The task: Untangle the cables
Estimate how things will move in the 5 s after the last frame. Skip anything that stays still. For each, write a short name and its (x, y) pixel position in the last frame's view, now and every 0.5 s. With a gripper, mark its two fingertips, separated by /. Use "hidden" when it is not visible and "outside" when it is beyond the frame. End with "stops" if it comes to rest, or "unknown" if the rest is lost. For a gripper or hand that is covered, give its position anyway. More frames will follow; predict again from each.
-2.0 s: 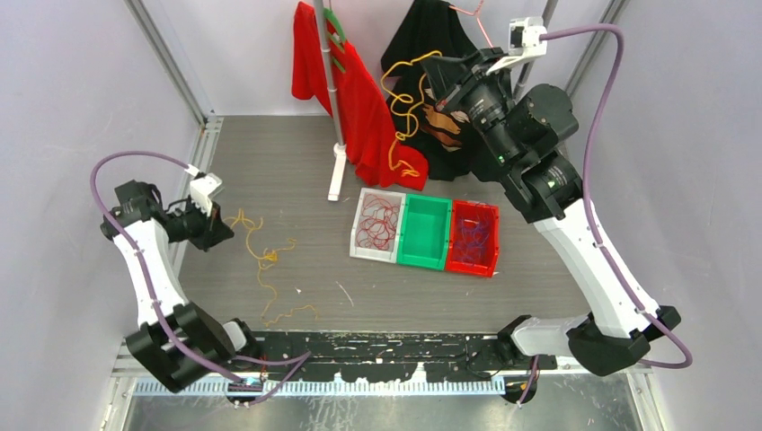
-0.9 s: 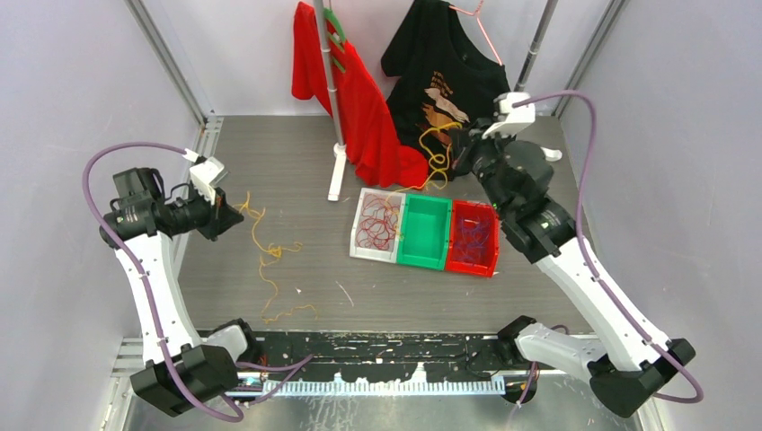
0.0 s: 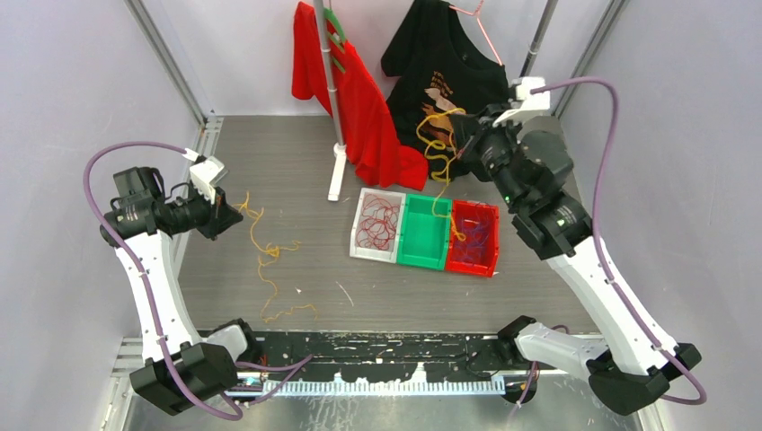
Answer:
yellow cable: (441, 160) (430, 185) (427, 198) (428, 203) (428, 209) (426, 218) (423, 223) (424, 224) (425, 230) (423, 238) (421, 246)
robot's right gripper: (454, 115)/(454, 115) (448, 134)/(448, 134) (445, 167)/(445, 167) (444, 206)/(444, 206) (453, 168)/(453, 168) (442, 180)/(442, 180) (435, 201)/(435, 201) (439, 206)/(439, 206) (455, 196)/(455, 196) (446, 201)/(446, 201) (442, 208)/(442, 208)

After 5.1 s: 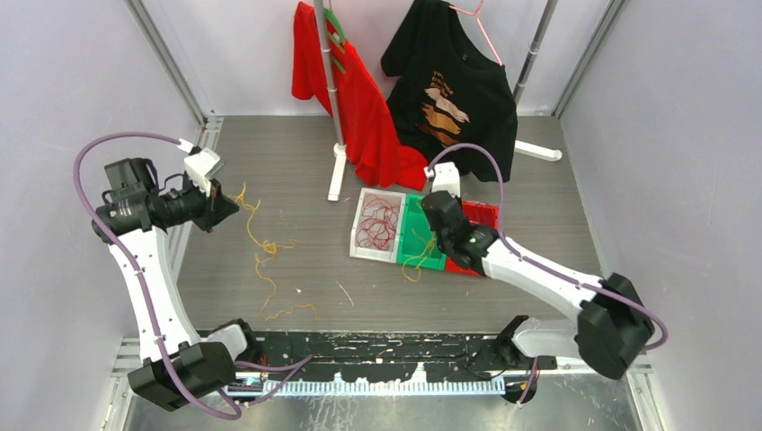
yellow cable: (256, 224) (259, 215) (262, 209) (265, 200) (267, 191) (264, 179) (250, 151) (235, 130) (247, 145) (240, 136) (219, 120)
yellow cable: (275, 286) (278, 282) (281, 277) (286, 273) (291, 268) (293, 255) (279, 223) (264, 217) (282, 222) (283, 226) (300, 238)
robot's left gripper: (238, 205)/(239, 205) (239, 201)/(239, 201) (242, 189)/(242, 190) (243, 178)/(244, 179) (247, 172)/(247, 173) (245, 155)/(246, 156) (217, 98)/(218, 99) (208, 85)/(209, 86) (214, 99)/(215, 100) (213, 92)/(213, 92) (151, 15)/(152, 16)
robot's right gripper: (443, 206)/(443, 206) (431, 207)/(431, 207) (420, 190)/(436, 188) (342, 207)/(363, 192) (275, 226)/(290, 207) (282, 228)/(292, 217) (301, 254)/(304, 251) (300, 262)/(320, 243) (270, 234)/(285, 213) (272, 232)/(272, 232) (322, 269)/(322, 269)

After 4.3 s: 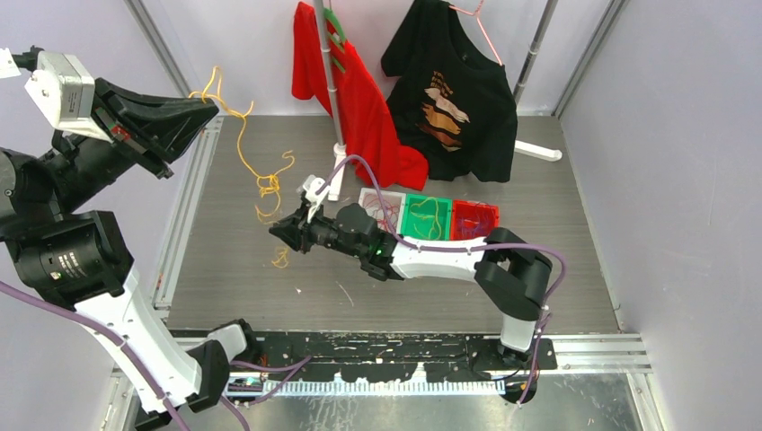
yellow cable: (246, 141) (231, 130) (199, 103) (174, 98) (114, 96) (186, 134) (220, 171) (231, 177) (239, 179) (229, 176) (238, 177)
yellow cable: (275, 220) (294, 233) (309, 245) (320, 259) (352, 282) (368, 236) (386, 214) (411, 208) (420, 225) (422, 239) (424, 245)
robot's left gripper: (214, 96)/(215, 97) (189, 59)/(189, 60) outside outside outside (183, 87)/(184, 87) (224, 145)/(225, 145) stops
robot's right gripper: (270, 229)/(272, 226) (298, 246)/(298, 246) (336, 285)/(336, 285) (366, 300)/(366, 300) (370, 302)/(370, 302) (350, 212)/(350, 212) (382, 200)/(382, 200) (406, 162)/(406, 162) (416, 184)/(416, 184) (416, 210)/(416, 210) (412, 218)/(415, 217)

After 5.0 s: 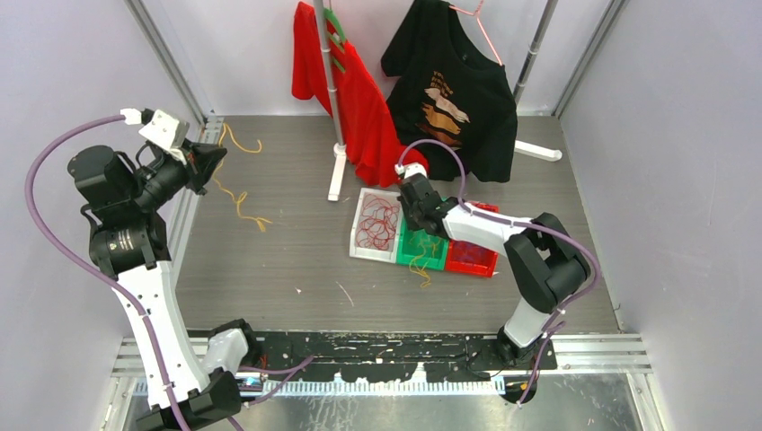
yellow cable: (423, 243) (423, 241) (423, 240) (422, 240) (421, 239) (420, 239) (421, 237) (423, 235) (424, 224) (421, 229) (419, 230)
yellow cable: (238, 177) (232, 177) (233, 177) (235, 177) (232, 176) (234, 176) (230, 175) (236, 177) (240, 182) (263, 192) (282, 207)
yellow cable: (424, 245) (426, 238) (426, 236) (426, 236) (426, 236) (426, 236) (426, 236) (426, 235) (426, 229) (421, 232) (419, 231)
robot's left gripper: (223, 146)/(224, 146) (224, 148)/(225, 148) (224, 147)/(224, 148) (224, 147)/(224, 147) (222, 144)/(222, 144) (222, 145)/(223, 145) (221, 143)/(222, 144) (221, 143)/(222, 143) (231, 152)/(231, 153) (250, 165)/(251, 165) (273, 182)/(273, 183)
robot's right gripper: (413, 219)/(415, 218) (404, 202)/(422, 198) (426, 222)/(437, 220) (422, 278)/(440, 273) (414, 274)/(422, 272) (416, 272)/(429, 270) (402, 274)/(420, 270) (413, 266)/(413, 266) (426, 227)/(426, 227) (405, 225)/(419, 224) (399, 202)/(428, 195)

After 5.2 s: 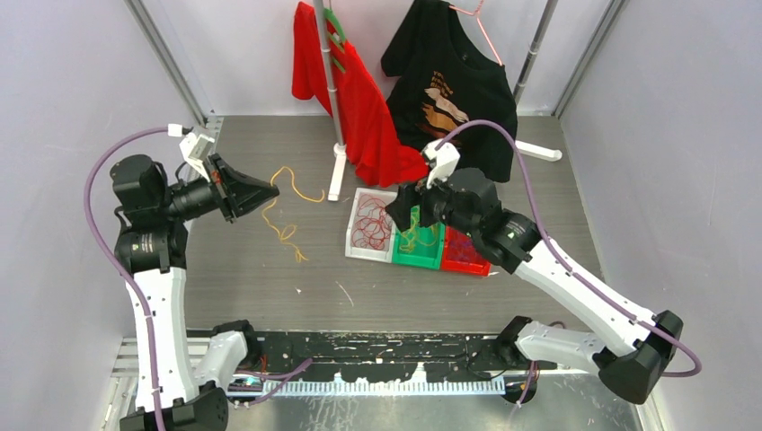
yellow cable: (288, 212) (293, 231) (294, 234) (297, 233) (345, 202) (405, 165) (426, 176) (423, 203) (420, 219) (420, 225) (421, 225)
robot's left gripper: (278, 187)/(278, 188) (290, 211)/(290, 211) (291, 217)/(291, 217) (289, 208)/(290, 209) (287, 199)/(287, 200) (253, 198)/(281, 208) (240, 209)/(272, 221) stops
robot's right gripper: (386, 208)/(415, 194) (309, 220)/(328, 187) (274, 237)/(286, 204) (272, 243)/(287, 213) (266, 223)/(266, 223) (371, 154)/(371, 154) (411, 158)/(411, 158) (416, 176)/(416, 176) (412, 209)/(412, 209) (411, 222)/(426, 221) (409, 204)/(431, 202)

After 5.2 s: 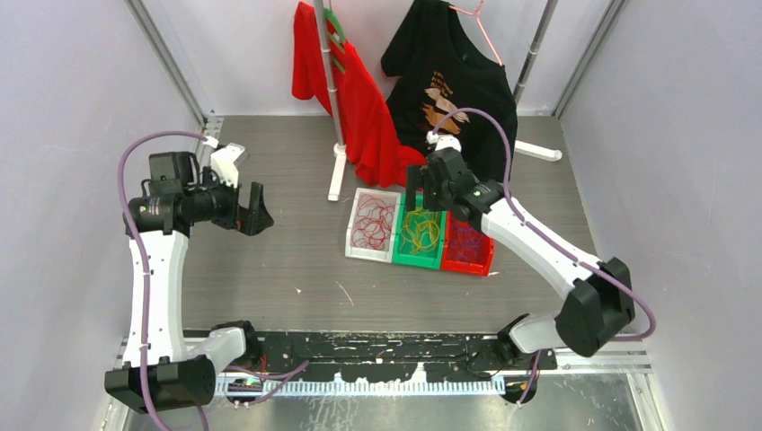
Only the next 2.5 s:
robot's left gripper: (242, 208)/(273, 220) (245, 224)/(275, 228) (253, 223)/(281, 225) (256, 213)/(284, 214) (262, 208)/(292, 211) (262, 208)/(292, 211)
robot's right gripper: (410, 199)/(445, 196) (497, 186)/(532, 201) (539, 217)/(566, 240) (528, 212)/(556, 233) (505, 211)/(535, 226) (497, 207)/(528, 219)

